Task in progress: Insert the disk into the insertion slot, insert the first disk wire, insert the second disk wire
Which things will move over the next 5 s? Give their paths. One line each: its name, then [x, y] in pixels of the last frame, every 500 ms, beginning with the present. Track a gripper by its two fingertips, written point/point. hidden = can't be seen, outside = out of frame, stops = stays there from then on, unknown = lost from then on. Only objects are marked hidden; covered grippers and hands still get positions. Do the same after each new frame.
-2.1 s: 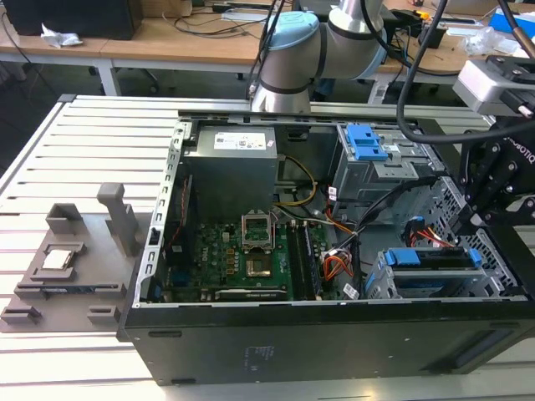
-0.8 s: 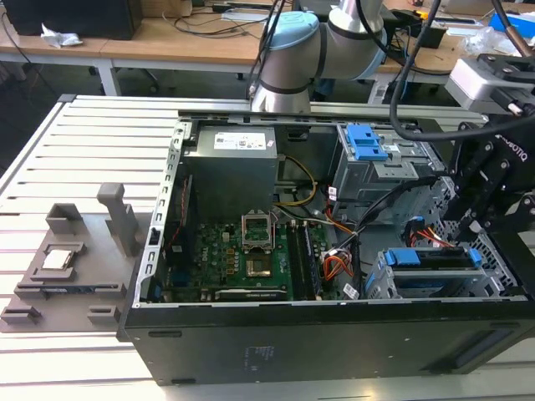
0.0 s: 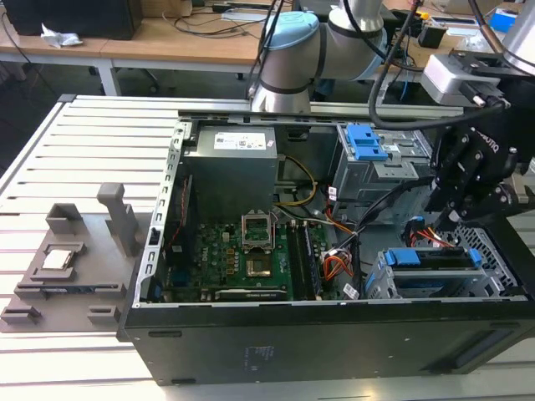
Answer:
disk cable with blue connector: [413, 228] [413, 228] [413, 228] [412, 230] [413, 232] [415, 234] [418, 237] [420, 239] [423, 241] stops
gripper: [436, 207]/[446, 224] [425, 205]/[435, 221] [416, 211]/[425, 227] [416, 213]/[425, 229] [419, 219]/[421, 223] [419, 220]/[421, 223] [426, 233]/[428, 237] [430, 241]/[432, 245] [433, 240]/[434, 244] [436, 241]/[438, 244] [438, 241]/[440, 245]

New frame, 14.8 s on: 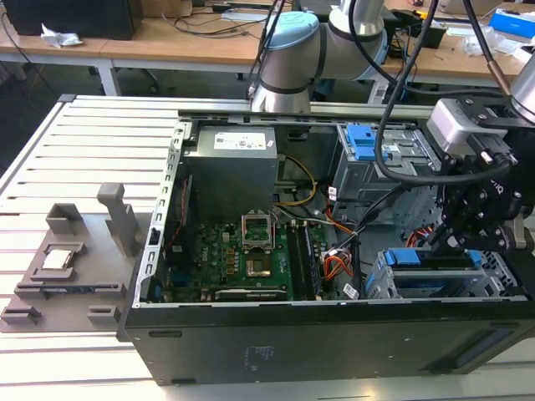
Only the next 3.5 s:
gripper: [442, 241]/[444, 244] [441, 240]/[443, 244] [441, 240]/[443, 243] [441, 241]/[442, 244] [440, 243]/[442, 247] [441, 246]/[443, 250] [445, 233]/[450, 242] [456, 216]/[458, 219]

